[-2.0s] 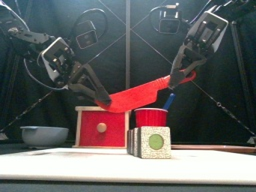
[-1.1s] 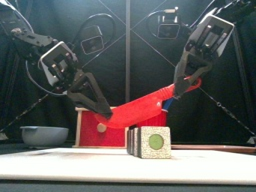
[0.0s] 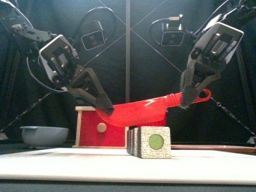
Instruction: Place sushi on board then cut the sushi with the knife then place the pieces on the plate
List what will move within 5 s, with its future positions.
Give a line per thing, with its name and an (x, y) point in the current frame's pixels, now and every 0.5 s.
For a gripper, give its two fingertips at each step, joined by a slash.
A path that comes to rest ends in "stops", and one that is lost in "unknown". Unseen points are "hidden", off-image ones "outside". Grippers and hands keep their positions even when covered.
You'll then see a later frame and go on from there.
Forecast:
red plastic knife: (151, 110) (151, 114) (151, 115) (152, 116) (154, 122) (154, 132) (153, 138) (152, 121) (155, 105) (156, 111) (157, 116)
robot's left gripper: (102, 99)/(101, 94) (103, 101)/(102, 97) (104, 101)/(103, 97) (104, 101)/(103, 97) (104, 107)/(103, 104) (103, 118)/(102, 115) (106, 120)/(105, 118) (110, 95)/(109, 91) (104, 85)/(101, 79) (104, 95)/(101, 90) (104, 100)/(101, 96)
robot's right gripper: (184, 96)/(183, 99) (183, 99)/(182, 101) (183, 100)/(181, 102) (186, 104)/(185, 106) (189, 114)/(187, 116) (191, 128)/(190, 129) (185, 131)/(184, 132) (180, 109)/(180, 111) (189, 94)/(188, 97) (192, 105)/(190, 107) (193, 109)/(192, 111)

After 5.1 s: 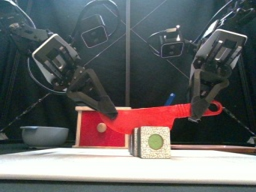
red plastic knife: (158, 117) (159, 133) (159, 140) (158, 140) (158, 137) (159, 122) (160, 107) (160, 110) (161, 112) stops
robot's left gripper: (104, 101)/(101, 97) (100, 118)/(97, 115) (102, 118)/(99, 115) (104, 119)/(102, 117) (107, 113)/(105, 110) (106, 79)/(102, 73) (104, 85)/(99, 79) (103, 90)/(99, 85) stops
robot's right gripper: (193, 110)/(192, 112) (196, 127)/(194, 129) (196, 131)/(195, 132) (193, 132)/(192, 133) (191, 127)/(190, 128) (191, 99)/(189, 102) (194, 99)/(192, 101) (195, 104)/(193, 106) stops

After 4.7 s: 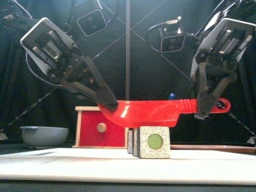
red plastic knife: (161, 112) (161, 112) (160, 109) (161, 112) (161, 117) (162, 124) (163, 132) (163, 125) (162, 95) (160, 85) (159, 85)
robot's left gripper: (105, 89)/(100, 84) (105, 88)/(100, 83) (105, 86)/(100, 80) (105, 87)/(100, 81) (105, 92)/(100, 87) (102, 107)/(97, 103) (99, 106)/(94, 101) (100, 98)/(96, 92) (107, 65)/(102, 57) (107, 61)/(102, 53) (107, 62)/(102, 54)
robot's right gripper: (195, 105)/(193, 107) (195, 104)/(193, 107) (194, 102)/(192, 104) (195, 103)/(193, 106) (197, 110)/(195, 112) (201, 126)/(199, 128) (205, 125)/(202, 127) (203, 120)/(201, 122) (194, 87)/(192, 90) (191, 81)/(189, 84) (191, 81)/(189, 84)

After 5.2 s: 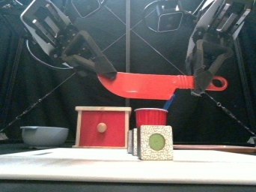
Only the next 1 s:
red plastic knife: (159, 85) (153, 83) (171, 83)
robot's left gripper: (107, 64)/(100, 53) (109, 67)/(101, 54) (108, 58)/(101, 46)
robot's right gripper: (190, 80)/(188, 83) (188, 80)/(186, 83) (208, 82)/(207, 86)

